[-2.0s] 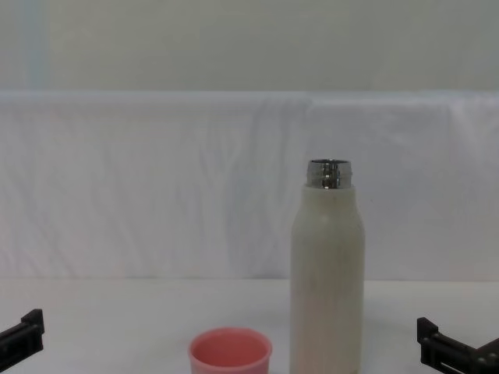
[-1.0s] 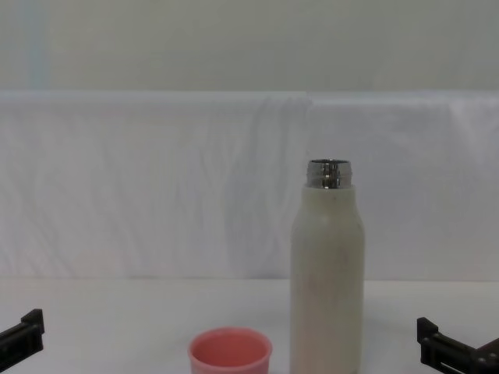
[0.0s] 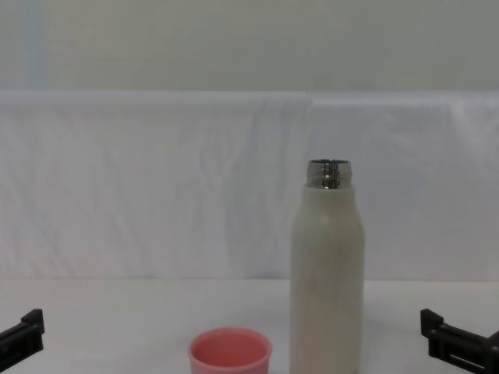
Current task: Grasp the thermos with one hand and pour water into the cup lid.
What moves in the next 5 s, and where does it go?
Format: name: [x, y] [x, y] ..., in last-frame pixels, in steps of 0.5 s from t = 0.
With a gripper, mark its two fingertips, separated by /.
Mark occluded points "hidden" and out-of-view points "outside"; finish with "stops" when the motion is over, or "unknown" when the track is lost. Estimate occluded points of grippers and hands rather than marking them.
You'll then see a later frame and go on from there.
robot's right gripper: [422, 310]/outside [388, 301]/[458, 284] [348, 295]/[415, 279] [323, 286]/[388, 272] [317, 280]/[381, 268] [308, 275]/[371, 264] [300, 268]/[363, 259] [293, 262]/[355, 254] [293, 262]/[355, 253] [292, 262]/[354, 253] [290, 265]/[351, 256]

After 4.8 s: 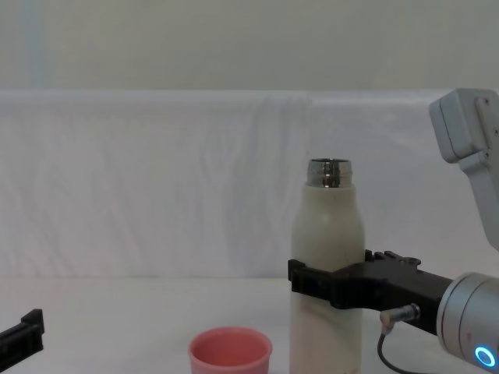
cream thermos bottle: [327, 279] [330, 279] [331, 278] [335, 276] [352, 264] [369, 252] [377, 248] [372, 257] [368, 266] [366, 274] [368, 280]
robot's right gripper: [290, 262]/[352, 253] [291, 270]/[352, 261] [292, 271]/[352, 263] [292, 271]/[351, 263] [298, 269]/[357, 260] [324, 249]/[384, 228] [341, 253]/[397, 208] [337, 267]/[383, 205] [339, 291]/[371, 217] [344, 309]/[365, 231] [342, 315]/[355, 236]

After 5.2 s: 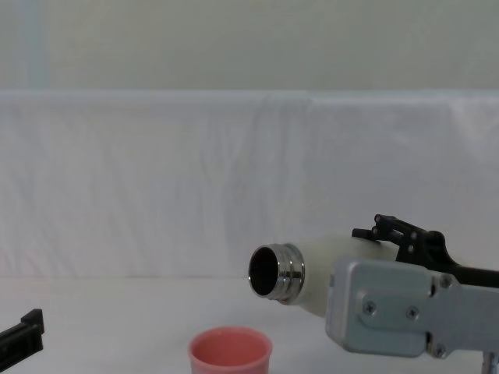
cream thermos bottle: [369, 282] [366, 280] [361, 280] [357, 282] [356, 282] [359, 280] [358, 279] [356, 280] [356, 280] [355, 280] [356, 266]
robot's right gripper: [344, 315]/[354, 235] [342, 313]/[347, 234] [340, 314]/[341, 237] [336, 315]/[335, 238] [335, 315]/[333, 239] [340, 313]/[337, 237] [340, 312]/[336, 236] [338, 314]/[334, 238] [338, 314]/[333, 238] [338, 313]/[333, 237] [336, 306]/[338, 229]

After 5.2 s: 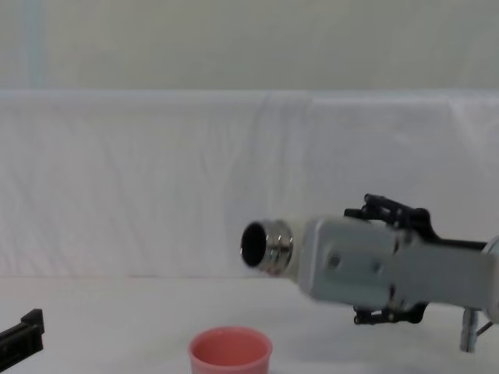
cream thermos bottle: [356, 259] [371, 249] [386, 239] [374, 240] [353, 254] [341, 266] [333, 275] [334, 277] stops
robot's right gripper: [336, 291]/[347, 215] [347, 254]/[388, 191] [352, 237]/[406, 198] [329, 240]/[386, 218] [310, 243]/[368, 228] [299, 258]/[356, 249] [293, 266]/[351, 257] [294, 269]/[351, 260] [295, 273]/[352, 262] stops

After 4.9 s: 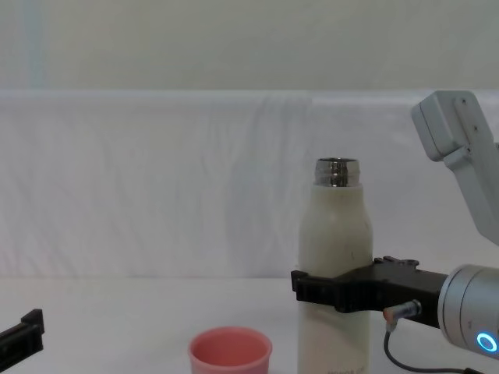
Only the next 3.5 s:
robot's right gripper: [293, 274]/[353, 262] [293, 274]/[353, 262] [298, 272]/[357, 260] [305, 275]/[365, 263] [310, 276]/[369, 264] [335, 277]/[396, 263] [362, 286]/[425, 271] [323, 328]/[387, 310]

